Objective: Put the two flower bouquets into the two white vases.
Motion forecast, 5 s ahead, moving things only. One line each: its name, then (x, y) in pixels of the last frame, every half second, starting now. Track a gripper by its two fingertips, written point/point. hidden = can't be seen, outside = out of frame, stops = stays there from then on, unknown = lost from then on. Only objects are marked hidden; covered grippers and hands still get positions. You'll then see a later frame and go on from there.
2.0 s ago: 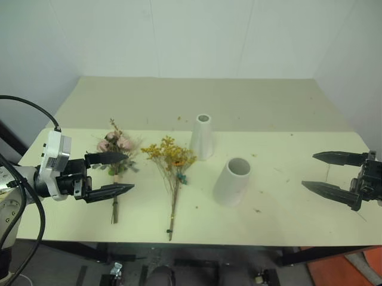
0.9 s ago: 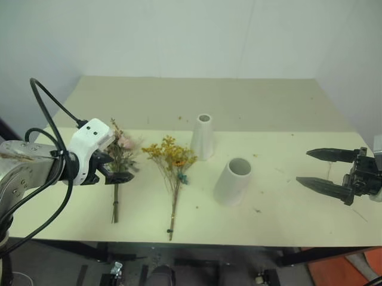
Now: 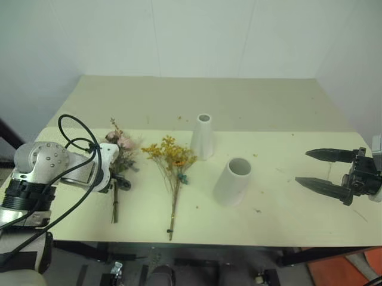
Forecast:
pink rose bouquet: (117, 162) (117, 162) (97, 141) (118, 63) (172, 41) (187, 33) (203, 26) (213, 28) (213, 29) (215, 32) (215, 41)
left gripper: (107, 181)/(130, 187) (114, 180)/(120, 181) (91, 161)/(95, 162) (118, 103)/(122, 105) (167, 81)/(171, 83) (184, 72)/(189, 74) (202, 62)/(207, 65) (213, 65)/(217, 68) (213, 66)/(218, 68) (215, 68)/(219, 70) (213, 77)/(217, 80)
right gripper: (305, 154)/(295, 179) (304, 154)/(294, 179) (300, 141)/(286, 165) (302, 129)/(285, 148) (312, 126)/(295, 144) (312, 130)/(296, 149) (313, 134)/(296, 154) (313, 136)/(296, 156) stops

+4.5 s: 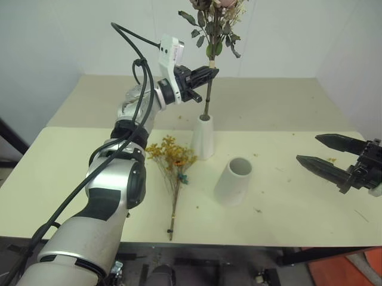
pink rose bouquet: (215, 32) (215, 41) (215, 50) (217, 65) (222, 79) (223, 82) stops
left gripper: (215, 68)/(219, 70) (213, 77)/(217, 80) (211, 87)/(216, 90) (208, 93)/(216, 99) (204, 93)/(220, 106) (176, 101)/(191, 116) (159, 130)/(170, 142) (168, 172)/(175, 180) (171, 194)/(178, 202) (170, 188)/(186, 200) (168, 188)/(173, 190)
right gripper: (315, 137)/(296, 157) (315, 137)/(296, 157) (315, 138)/(296, 157) (315, 136)/(296, 156) (316, 134)/(297, 155) (314, 136)/(296, 157) (309, 139)/(295, 163) (301, 142)/(291, 169) (297, 148)/(288, 175) stops

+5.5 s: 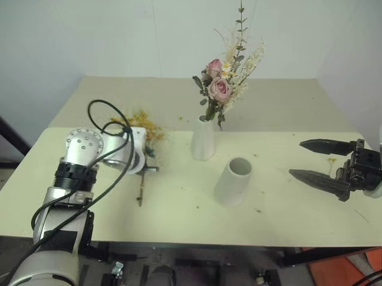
yellow flower bouquet: (141, 148) (121, 94) (150, 55) (198, 50) (238, 53) (257, 61) (264, 73) (267, 86) (266, 102) (264, 129) (260, 138)
left gripper: (141, 163)/(146, 164) (131, 124)/(135, 126) (164, 92)/(167, 95) (205, 88)/(209, 91) (239, 95)/(242, 98) (254, 103)/(257, 106) (257, 116)/(260, 119) (256, 132)/(259, 135) (253, 145)/(256, 149) (245, 144)/(250, 163) (200, 145)/(202, 170)
right gripper: (299, 144)/(289, 171) (298, 148)/(289, 173) (298, 153)/(288, 178) (300, 153)/(290, 178) (299, 154)/(291, 183) (305, 150)/(297, 179) stops

